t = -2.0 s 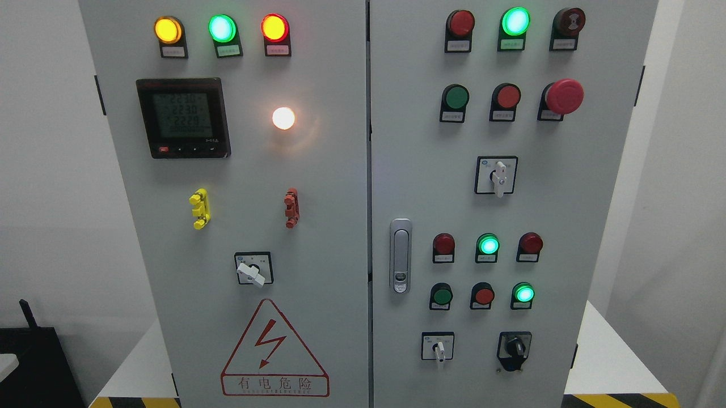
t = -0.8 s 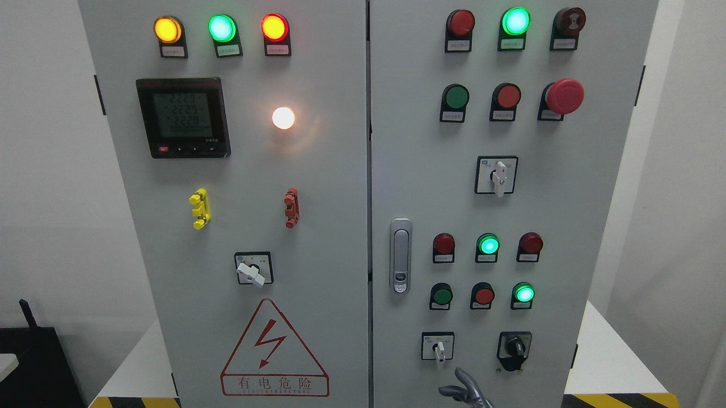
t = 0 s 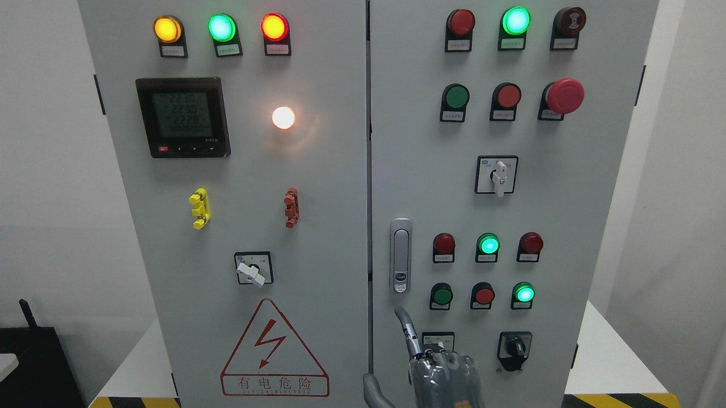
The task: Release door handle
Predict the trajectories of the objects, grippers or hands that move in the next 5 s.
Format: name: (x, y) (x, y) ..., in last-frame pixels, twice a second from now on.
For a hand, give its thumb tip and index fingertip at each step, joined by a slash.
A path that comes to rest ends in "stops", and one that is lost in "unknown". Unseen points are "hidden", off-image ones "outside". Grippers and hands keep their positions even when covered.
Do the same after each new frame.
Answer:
grey robot hand: (369, 376)/(399, 309) (365, 358)/(394, 294) (366, 351)/(393, 288) (368, 349)/(395, 286) (371, 348)/(399, 287) stops

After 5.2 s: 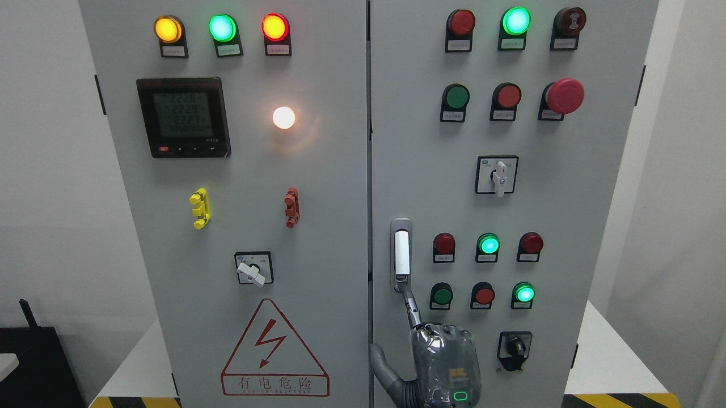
grey robot hand: (374, 346)/(400, 286) (373, 342)/(400, 283) (379, 345)/(400, 301) (383, 345)/(408, 331) (385, 336)/(418, 343) (385, 316)/(419, 330) (382, 297)/(416, 311) (380, 283)/(414, 299) (381, 278)/(414, 295) (383, 274)/(415, 291) (386, 273)/(417, 291)

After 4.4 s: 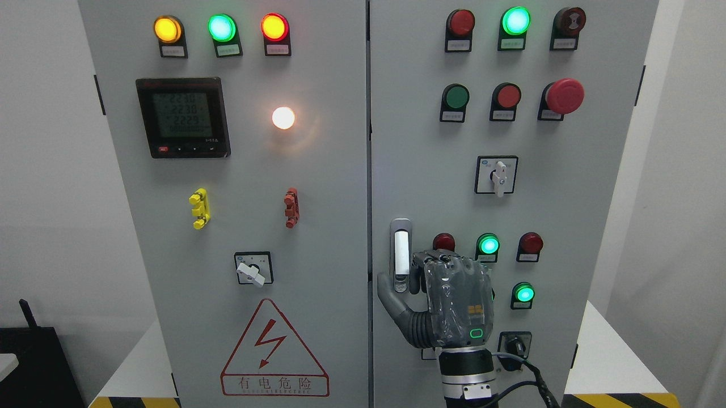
grey robot hand: (382, 274)/(414, 291) (386, 273)/(417, 291) (389, 272)/(420, 290) (392, 271)/(422, 290) (396, 270)/(427, 289) (400, 269)/(430, 289) (403, 268)/(434, 288) (406, 267)/(438, 288) (410, 266)/(440, 286) stops

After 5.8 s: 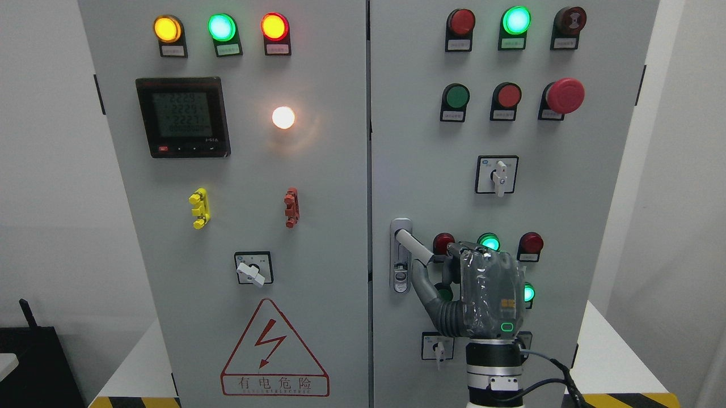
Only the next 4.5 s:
grey robot hand: (416, 261)/(448, 282) (420, 258)/(451, 280) (422, 257)/(452, 279) (423, 255)/(453, 277) (423, 255)/(454, 277) (425, 260)/(454, 282) (451, 281)/(477, 288) (493, 312)/(516, 294) (530, 335)/(552, 291) (540, 324)/(576, 254)

